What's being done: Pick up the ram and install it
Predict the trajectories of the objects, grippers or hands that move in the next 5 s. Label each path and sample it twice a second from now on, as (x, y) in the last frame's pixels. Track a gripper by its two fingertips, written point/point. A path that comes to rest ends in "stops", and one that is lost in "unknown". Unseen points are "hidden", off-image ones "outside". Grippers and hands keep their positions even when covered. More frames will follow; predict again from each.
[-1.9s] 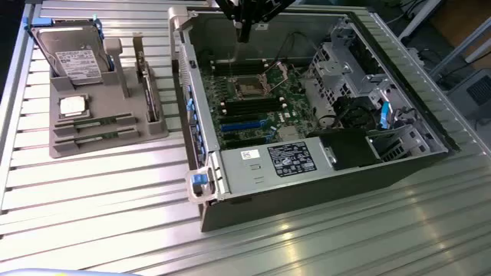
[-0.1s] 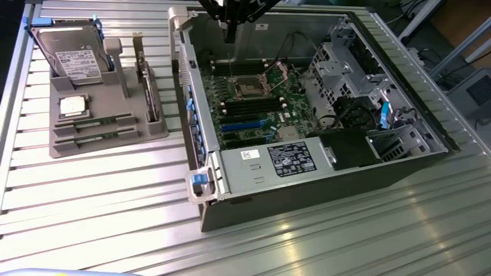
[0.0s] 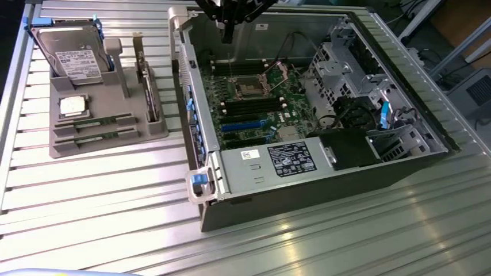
black robot gripper: (224, 43)/(229, 43) (218, 43)/(223, 43) (213, 44)/(218, 44) (208, 44)/(213, 44) (202, 45)/(207, 45) (197, 46)/(202, 46) (193, 46)/(198, 46) (189, 46)/(194, 46) (184, 47)/(189, 47) (179, 47)/(184, 47) (174, 48)/(179, 48)

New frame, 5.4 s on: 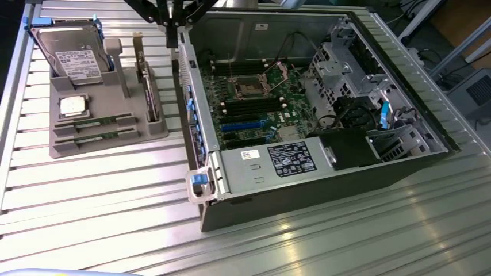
black robot gripper: (170, 48)/(175, 48) (165, 49)/(171, 49) (161, 49)/(168, 49) (158, 49)/(164, 49) (155, 50)/(161, 50) (150, 50)/(156, 50) (140, 50)/(146, 50) (131, 51)/(137, 51) (122, 51)/(128, 51) (113, 51)/(119, 51) (109, 51)/(115, 51)

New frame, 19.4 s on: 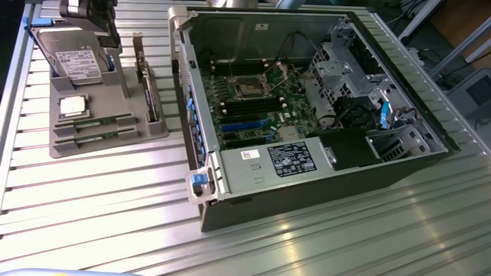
black robot gripper: (110, 48)/(111, 45) (110, 47)/(111, 45) (110, 47)/(111, 44) (110, 47)/(110, 44) (110, 48)/(110, 46) (110, 50)/(110, 48) (110, 52)/(110, 50) (108, 55)/(108, 53) (105, 59)/(105, 57) (104, 62)/(103, 59) (102, 63)/(102, 61)

